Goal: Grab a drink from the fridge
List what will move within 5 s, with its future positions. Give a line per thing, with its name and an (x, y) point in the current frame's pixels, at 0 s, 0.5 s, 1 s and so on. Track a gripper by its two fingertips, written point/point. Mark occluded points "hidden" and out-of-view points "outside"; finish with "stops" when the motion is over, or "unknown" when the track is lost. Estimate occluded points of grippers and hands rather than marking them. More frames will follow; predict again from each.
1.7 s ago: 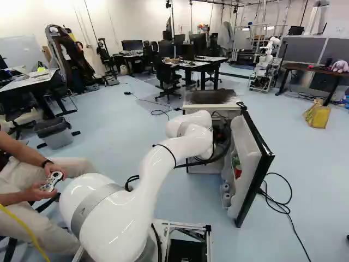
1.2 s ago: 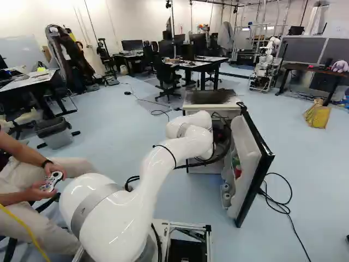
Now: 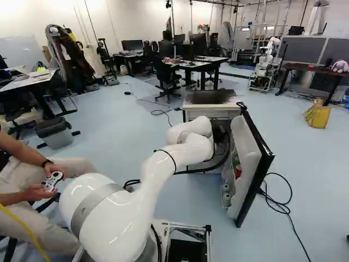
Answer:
red soda can: hidden hidden hidden (213, 132) (213, 131) (213, 131) (209, 131) (205, 131) (203, 129) (203, 125) (203, 121)
robot gripper: (205, 131)/(213, 131) (206, 131)/(214, 131) (207, 131)/(215, 131) (209, 132)/(217, 132) (209, 132)/(218, 132) (208, 131)/(217, 131) (205, 131)/(214, 131) (200, 131)/(210, 131) (198, 130)/(208, 130) (198, 126)/(208, 126) (198, 122)/(208, 122)

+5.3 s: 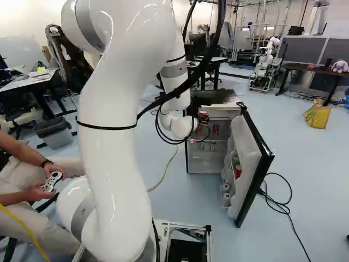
red soda can: (203, 118) (202, 115) (202, 110) (202, 106) (203, 102) (204, 99) (205, 97) stops
robot gripper: (198, 120)/(208, 120) (197, 115)/(208, 115) (197, 111)/(208, 111) (197, 106)/(208, 106) (198, 101)/(208, 101) (199, 98)/(209, 98) (200, 96)/(210, 96) (201, 95)/(211, 95) (201, 96)/(212, 96) (200, 97)/(213, 97) (198, 98)/(215, 98)

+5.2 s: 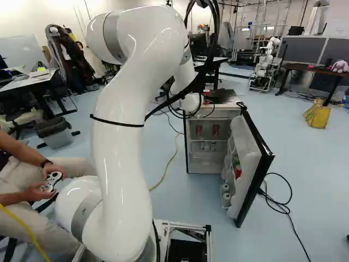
robot gripper: (197, 98)/(215, 98) (210, 100)/(226, 100) (223, 103)/(237, 103) (239, 107)/(248, 106) (253, 108)/(259, 105) (264, 112)/(269, 108) (273, 118)/(277, 114) (281, 124)/(286, 121) (288, 133)/(295, 129) (293, 143)/(302, 140) (291, 150)/(301, 147)

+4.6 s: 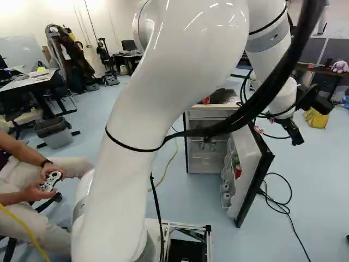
black mini fridge door: (247, 163) (247, 163) (247, 163) (245, 163) (240, 164) (234, 163) (226, 162) (222, 160) (220, 158) (219, 157) (218, 156)
robot gripper: (294, 145)/(303, 142) (291, 152)/(301, 148) (288, 153)/(299, 150) (283, 153)/(294, 151) (277, 154)/(287, 151) (269, 154)/(280, 152) (261, 154)/(271, 151) (252, 154)/(261, 150) (243, 153)/(252, 150) (236, 151)/(242, 147) (228, 148)/(235, 144)

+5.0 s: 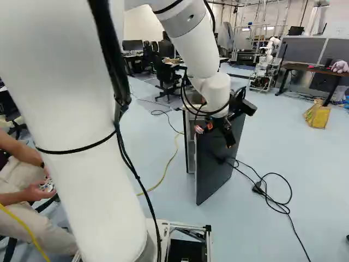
black mini fridge door: (218, 156) (216, 153) (215, 152) (215, 151) stops
robot gripper: (228, 148)/(235, 144) (222, 144)/(229, 139) (220, 142)/(226, 138) (228, 142)/(233, 137) (230, 139)/(235, 133) (230, 134)/(233, 129) (230, 132)/(233, 126) (229, 130)/(232, 124) (227, 129)/(230, 123) (224, 127)/(228, 122) (222, 125)/(226, 120)

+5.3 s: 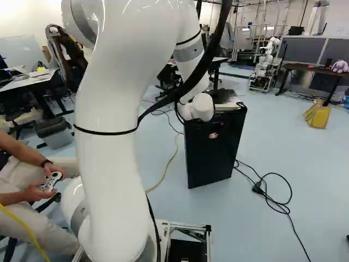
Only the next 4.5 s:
robot gripper: (221, 124)/(225, 119) (220, 122)/(223, 117) (218, 121)/(222, 116) (217, 119)/(220, 114) (216, 118)/(219, 113) (215, 116)/(218, 111) (214, 115)/(218, 110) (214, 116)/(218, 111) (214, 117)/(217, 112) (212, 118)/(216, 113)

